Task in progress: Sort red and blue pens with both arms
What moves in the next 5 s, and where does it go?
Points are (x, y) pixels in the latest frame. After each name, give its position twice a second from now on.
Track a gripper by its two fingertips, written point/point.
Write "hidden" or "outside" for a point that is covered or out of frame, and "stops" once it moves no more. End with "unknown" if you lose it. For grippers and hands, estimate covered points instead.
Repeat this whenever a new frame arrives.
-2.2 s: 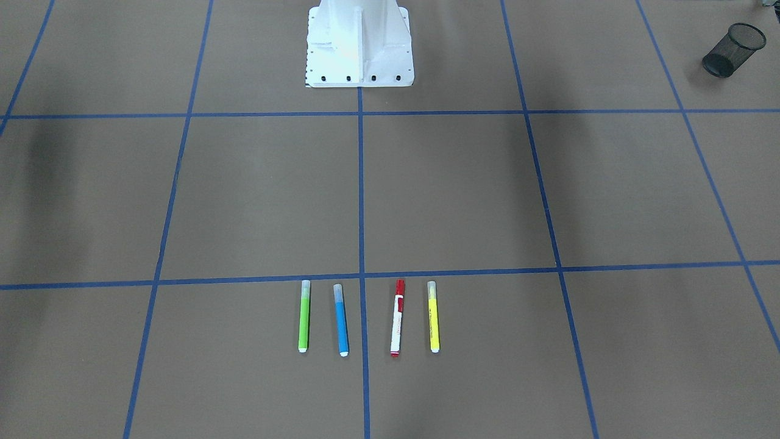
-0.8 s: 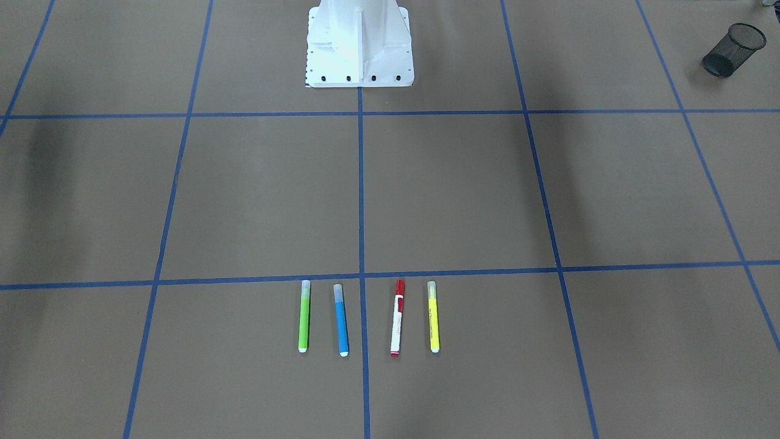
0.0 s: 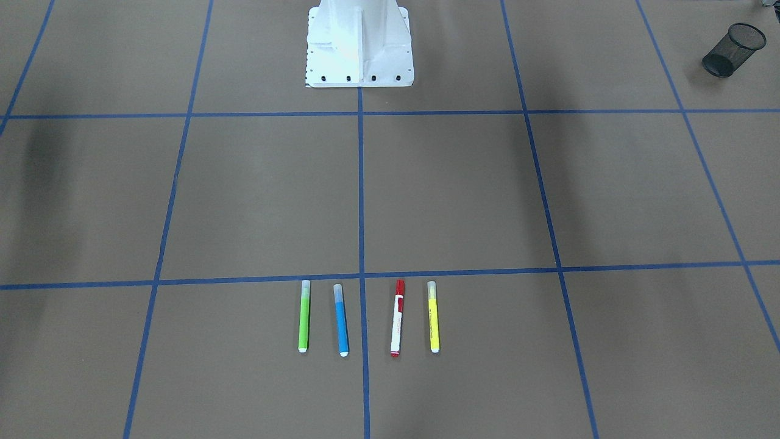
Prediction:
robot's left gripper: outside outside (749, 196)/(701, 184) (632, 245)/(582, 234) (552, 270)/(502, 258) (474, 283)/(424, 274) (439, 296)/(395, 287) (424, 294)/(386, 286) (418, 300)/(387, 292) (415, 305)/(387, 297) (411, 303)/(387, 297)

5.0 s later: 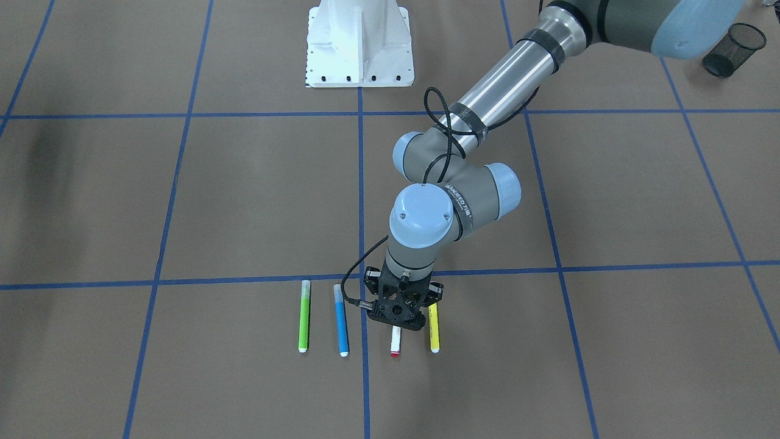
red and white pen: (397, 318) (397, 318) (397, 318) (395, 318) (407, 318) (460, 301) (554, 260) (648, 219) (700, 166) (732, 124) (748, 95)
robot's left gripper: (411, 303)/(387, 297) (409, 302)/(388, 296) (409, 301)/(389, 296) (407, 300)/(394, 296) (404, 302)/(397, 301) (452, 280)/(444, 279) (557, 252)/(550, 252) (642, 198)/(637, 199) (700, 149)/(697, 150) (722, 103)/(721, 106) (744, 69)/(745, 71)
robot's right gripper: outside outside outside outside outside outside (2, 230)/outside (42, 229)/outside (47, 229)/outside stops

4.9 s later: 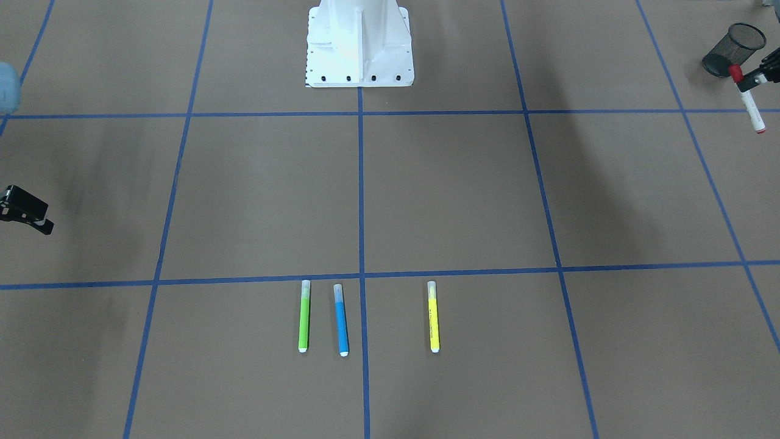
red and white pen: (747, 99) (752, 84) (756, 71) (761, 77) (774, 86) (779, 75) hidden hidden hidden (775, 10) (771, 9)
robot's left gripper: (739, 78)/(740, 81) (747, 55)/(750, 57) (744, 55)/(747, 58) (756, 68)/(758, 70) (772, 78)/(771, 80) (777, 69)/(773, 71) outside/(779, 39) outside outside outside outside
robot's right gripper: (48, 230)/outside (54, 230)/(3, 235) (57, 230)/(7, 235) (59, 230)/(9, 234) (60, 229)/(11, 234) (63, 229)/(14, 232) (65, 229)/(17, 232) (69, 231)/(21, 233) (71, 233)/(22, 235) stops

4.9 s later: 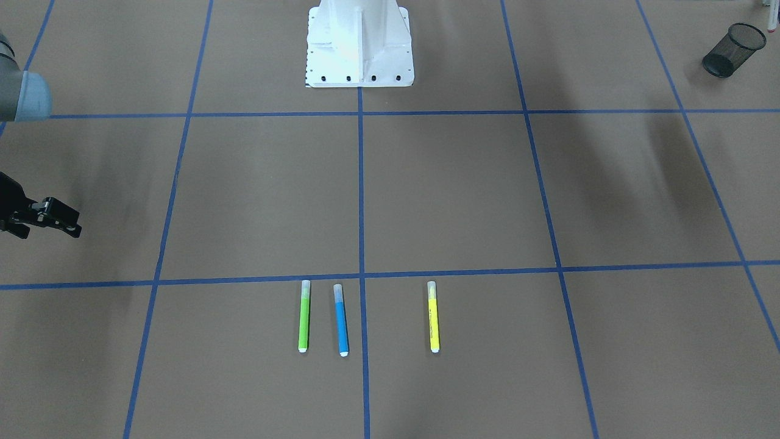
red and white pen: (773, 9) (767, 11) (761, 13) (757, 16) (756, 20) (756, 25) (747, 33) (738, 41) stops
robot's left gripper: outside outside outside outside (755, 1)/(753, 5) (755, 8)/(752, 12) (764, 8)/(755, 28) outside outside outside outside
robot's right gripper: (76, 233)/(28, 235) (77, 233)/(28, 235) (80, 232)/(31, 234) (82, 232)/(34, 233) (85, 234)/(37, 235) (88, 236)/(40, 236) (89, 235)/(41, 236) (90, 234)/(42, 235) (101, 234)/(54, 236) (155, 237)/(109, 239) (226, 245)/(181, 247)

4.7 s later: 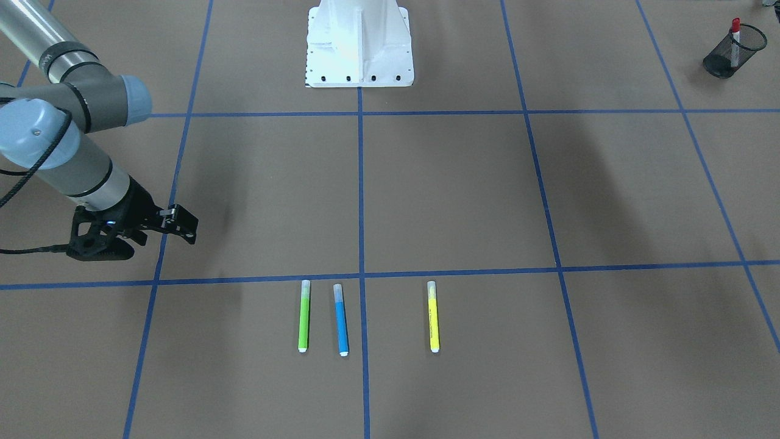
blue pen: (341, 321) (341, 321) (341, 321) (341, 321) (341, 321) (341, 321) (341, 321) (342, 323) (342, 325) (275, 297) (200, 265)
robot's right gripper: (188, 239)/(142, 241) (253, 255)/(207, 257) (324, 281)/(276, 285) (354, 290)/(308, 292) (352, 288)/(316, 290) (359, 297)/(326, 300) (358, 299)/(331, 301) (350, 301)/(336, 302) (348, 304)/(339, 305) (302, 281)/(293, 281) (213, 245)/(204, 245)

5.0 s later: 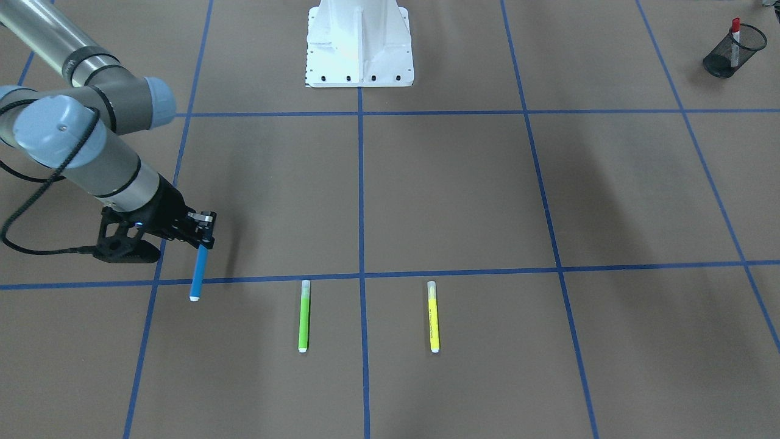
blue pen: (200, 265) (119, 224) (37, 182) hidden hidden hidden hidden hidden hidden hidden hidden
robot's right gripper: (213, 245)/(204, 245) (122, 210)/(114, 210) (36, 175)/(29, 174) outside outside outside outside outside outside outside outside

